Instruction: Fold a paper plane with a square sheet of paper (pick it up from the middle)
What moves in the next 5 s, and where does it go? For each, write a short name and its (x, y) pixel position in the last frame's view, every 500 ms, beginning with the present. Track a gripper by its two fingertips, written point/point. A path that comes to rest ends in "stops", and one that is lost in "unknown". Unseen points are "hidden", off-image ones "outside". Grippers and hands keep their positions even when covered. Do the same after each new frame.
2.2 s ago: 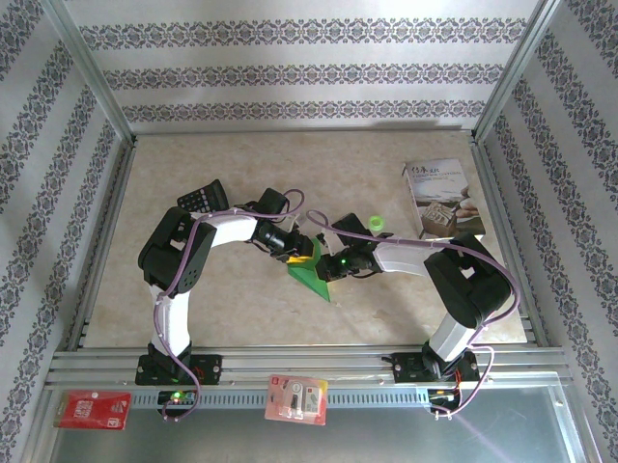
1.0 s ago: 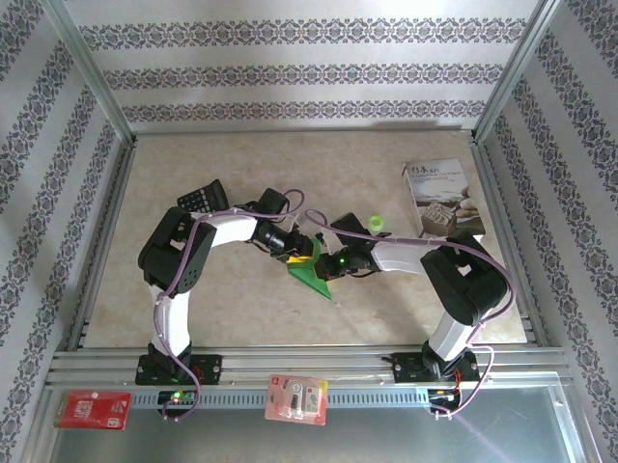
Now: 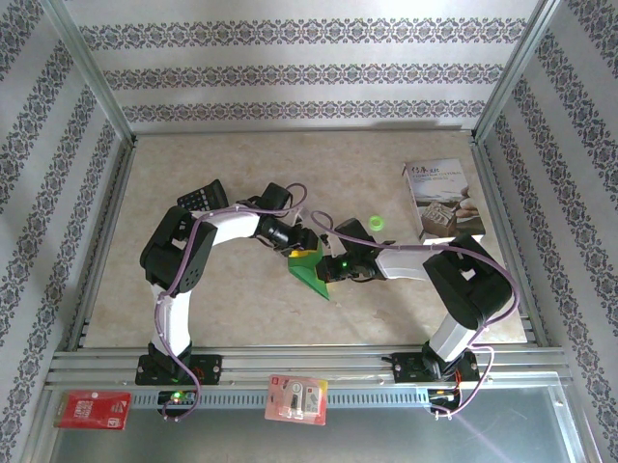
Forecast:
robot's left gripper: (308, 254)/(317, 251) (291, 236)/(301, 232) (293, 263)/(302, 259) (308, 278)/(311, 277) (325, 288)/(325, 288) (330, 289)/(330, 289) (329, 291)/(329, 291) (328, 293)/(328, 293) (330, 292)/(330, 292) (330, 297)/(330, 297) (326, 288)/(327, 288)

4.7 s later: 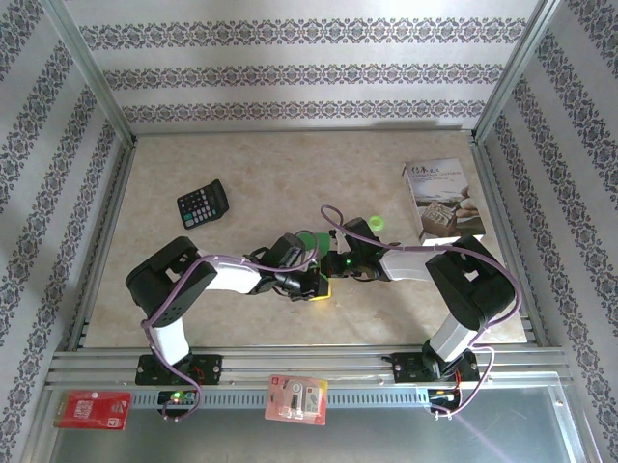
robot's left gripper: (329, 295)/(330, 294) (325, 290)/(326, 290) (320, 279)/(322, 278) (318, 281)/(319, 280) (312, 269)/(314, 268) (311, 272)/(313, 271) stops
robot's right gripper: (322, 268)/(323, 268) (322, 268)/(323, 268) (322, 268)/(323, 268) (322, 268)/(323, 268) (322, 268)/(323, 268) (323, 268)/(323, 268) (323, 270)/(326, 270) (322, 271)/(326, 271) (315, 293)/(316, 293) (319, 294)/(319, 294) (316, 289)/(316, 289)

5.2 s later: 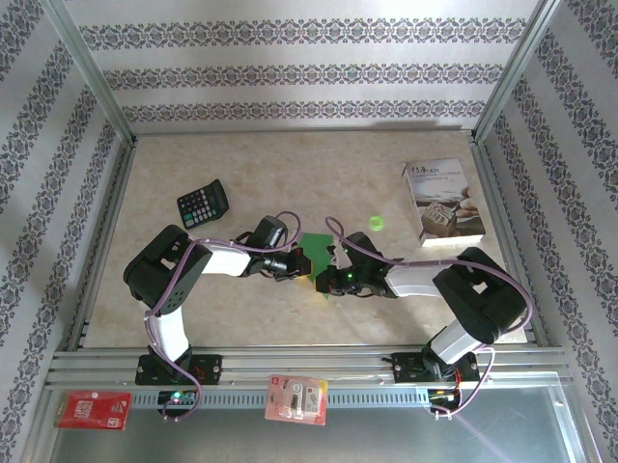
robot's left gripper: (312, 273)/(312, 273) (311, 273)/(311, 273) (311, 273)/(311, 273) (311, 273)/(311, 273) (311, 273)/(311, 273) (310, 272)/(313, 270) (315, 280)/(315, 280) (313, 275)/(313, 275) (307, 263)/(307, 263) (301, 254)/(301, 254) (301, 263)/(301, 263)
robot's right gripper: (315, 287)/(315, 287) (319, 290)/(319, 290) (324, 299)/(324, 299) (324, 291)/(324, 291) (319, 289)/(319, 289) (319, 290)/(319, 290) (319, 290)/(319, 290) (320, 291)/(320, 291) (320, 291)/(320, 291) (323, 291)/(323, 291) (310, 271)/(310, 271)

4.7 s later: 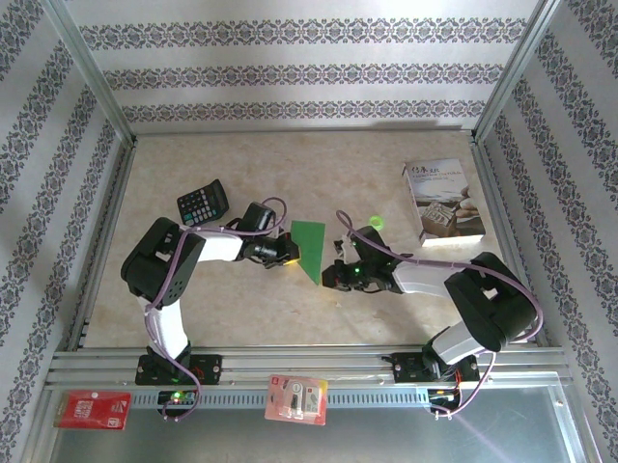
green folded paper: (309, 248) (309, 252) (309, 252) (311, 252) (312, 252) (318, 263) (322, 269) stops
robot's left gripper: (300, 258)/(300, 258) (301, 263)/(301, 263) (301, 263)/(301, 263) (301, 262)/(302, 262) (298, 257)/(299, 256) (286, 246)/(290, 244) (284, 272)/(296, 266) (297, 276)/(308, 271) (304, 274)/(315, 269) (310, 267)/(316, 263) (309, 267)/(309, 267)
robot's right gripper: (321, 283)/(321, 283) (310, 276)/(310, 277) (312, 278)/(312, 278) (314, 279)/(314, 279) (316, 280)/(316, 280) (322, 288)/(322, 288) (329, 276)/(331, 277) (335, 280)/(335, 280) stops

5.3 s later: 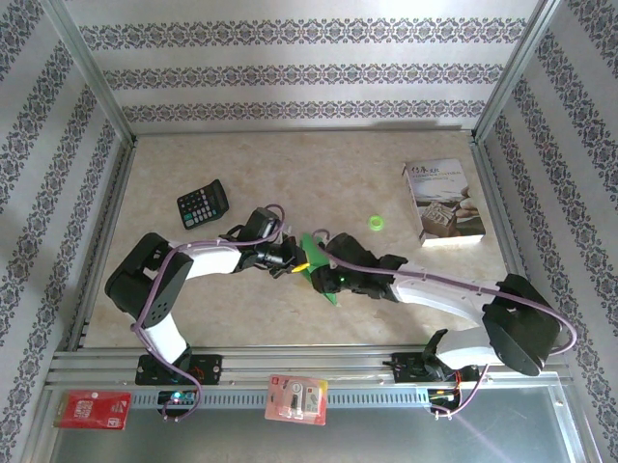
robot's left gripper: (309, 264)/(309, 264) (308, 264)/(308, 264) (308, 264)/(308, 264) (308, 265)/(308, 265) (308, 265)/(308, 265) (306, 267)/(310, 264) (295, 262)/(303, 256) (293, 270)/(299, 266) (294, 271)/(303, 264) (299, 241)/(311, 231) (309, 247)/(314, 244)
robot's right gripper: (316, 278)/(329, 274) (312, 281)/(325, 275) (319, 280)/(329, 276) (319, 279)/(327, 275) (321, 278)/(324, 276) (326, 277)/(327, 277) (329, 282)/(329, 282) (327, 283)/(327, 283) (332, 282)/(332, 282) stops

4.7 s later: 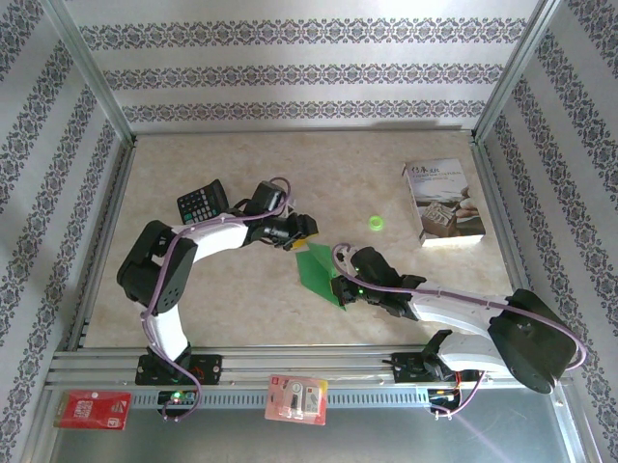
robot's left gripper: (307, 241)/(317, 234) (312, 244)/(313, 243) (310, 243)/(310, 243) (307, 244)/(307, 244) (301, 244)/(307, 241) (287, 250)/(297, 246) (304, 269)/(311, 265) (312, 278)/(314, 278) stops

